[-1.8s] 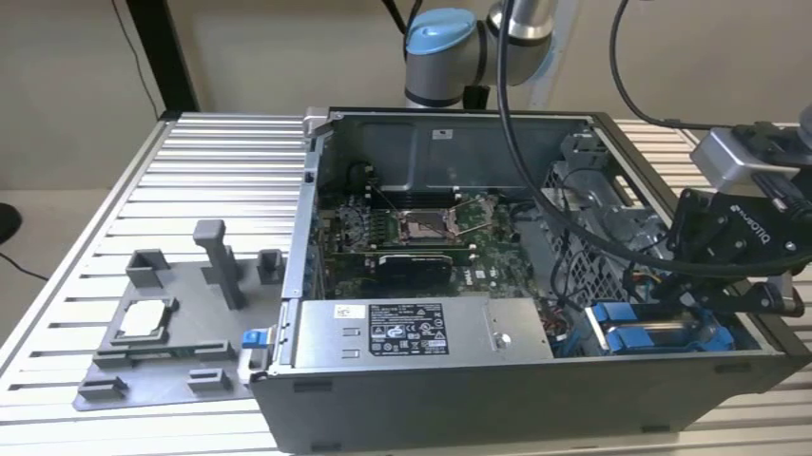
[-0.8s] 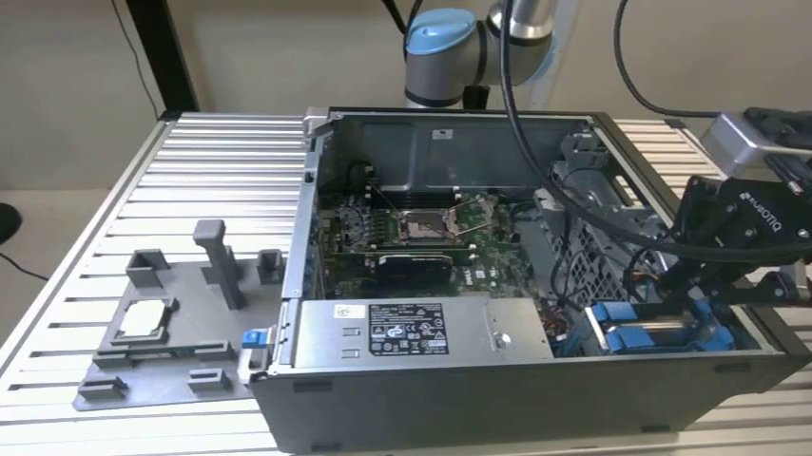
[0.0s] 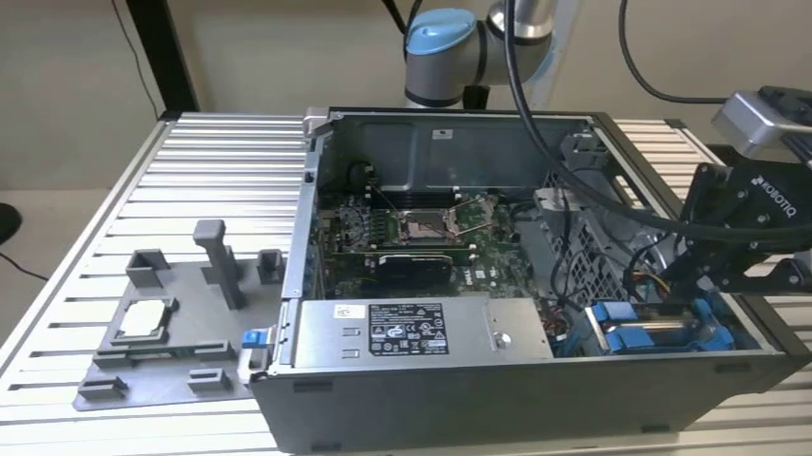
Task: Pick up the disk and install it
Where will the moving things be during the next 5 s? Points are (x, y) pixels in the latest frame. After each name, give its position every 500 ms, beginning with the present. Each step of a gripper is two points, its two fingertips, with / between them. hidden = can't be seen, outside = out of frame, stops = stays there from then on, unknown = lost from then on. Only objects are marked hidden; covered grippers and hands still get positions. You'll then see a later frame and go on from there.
gripper: (679, 281)/(679, 281) (680, 280)/(680, 280) (680, 280)/(680, 280) (685, 279)/(685, 279) (692, 275)/(692, 275) (697, 270)/(697, 270) (694, 263)/(694, 263) (687, 261)/(687, 261) (686, 261)/(686, 261) (686, 261)/(686, 261) (677, 219)/(718, 291)

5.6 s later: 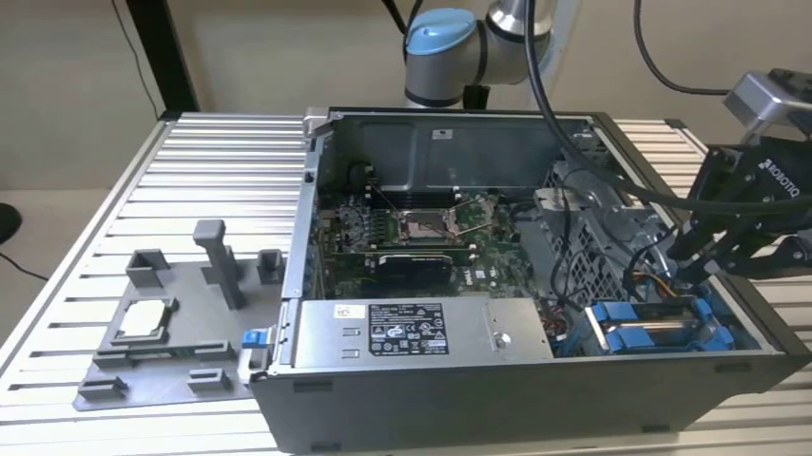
gripper: (676, 221)/(716, 293) (674, 224)/(714, 295) (682, 266)/(682, 266) (682, 266)/(682, 266) (684, 264)/(684, 264) (693, 268)/(693, 268) (690, 230)/(732, 306) (688, 226)/(727, 302) (691, 224)/(729, 300) (687, 226)/(724, 302) (684, 229)/(720, 305)

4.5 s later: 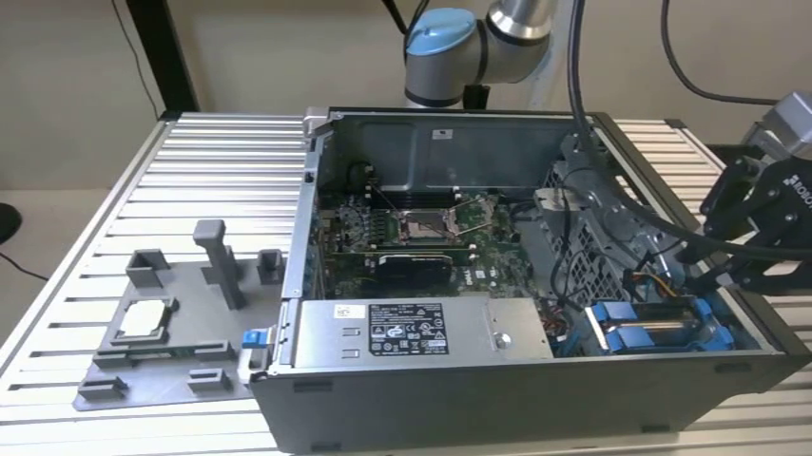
gripper: (687, 226)/(724, 302) (684, 229)/(720, 305) (684, 230)/(719, 306) (684, 230)/(719, 306) (683, 227)/(717, 303) (682, 226)/(716, 302) (682, 225)/(715, 301) (686, 267)/(686, 267) stops

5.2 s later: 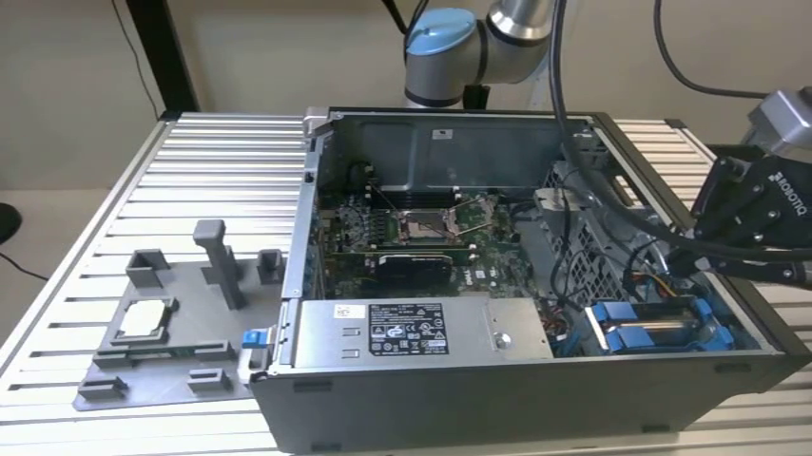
gripper: (679, 262)/(679, 262) (671, 260)/(671, 260) (666, 257)/(666, 257) (662, 256)/(662, 256) (662, 256)/(662, 256) (664, 257)/(664, 257) (665, 260)/(665, 260) (660, 263)/(660, 263) (660, 270)/(660, 270) (661, 274)/(661, 274) (659, 278)/(659, 278)

